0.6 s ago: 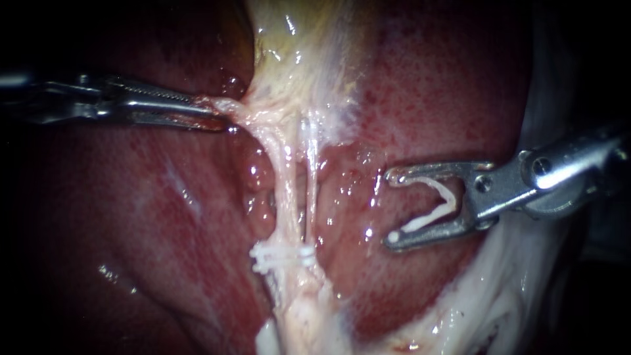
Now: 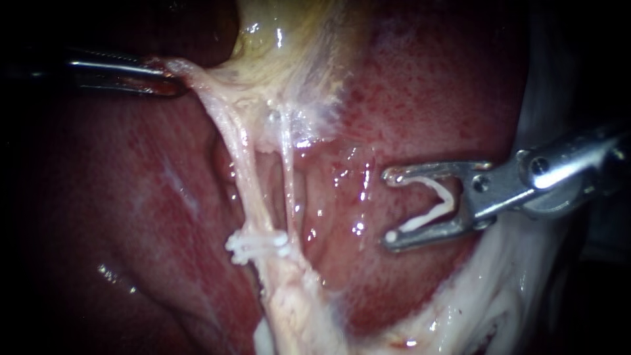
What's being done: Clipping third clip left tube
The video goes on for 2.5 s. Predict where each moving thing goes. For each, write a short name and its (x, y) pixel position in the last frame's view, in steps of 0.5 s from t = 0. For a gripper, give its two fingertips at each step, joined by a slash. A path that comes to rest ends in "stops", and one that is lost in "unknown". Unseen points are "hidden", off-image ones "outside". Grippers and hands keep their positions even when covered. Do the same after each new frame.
white surgical clip: (424, 207) (337, 202) (307, 205) (279, 209) (252, 204) (250, 190)
right gripper: (385, 176)/(385, 241) (304, 177)/(294, 235) (278, 184)/(264, 234) (247, 191)/(237, 235) (216, 186)/(208, 228) (214, 173)/(204, 213)

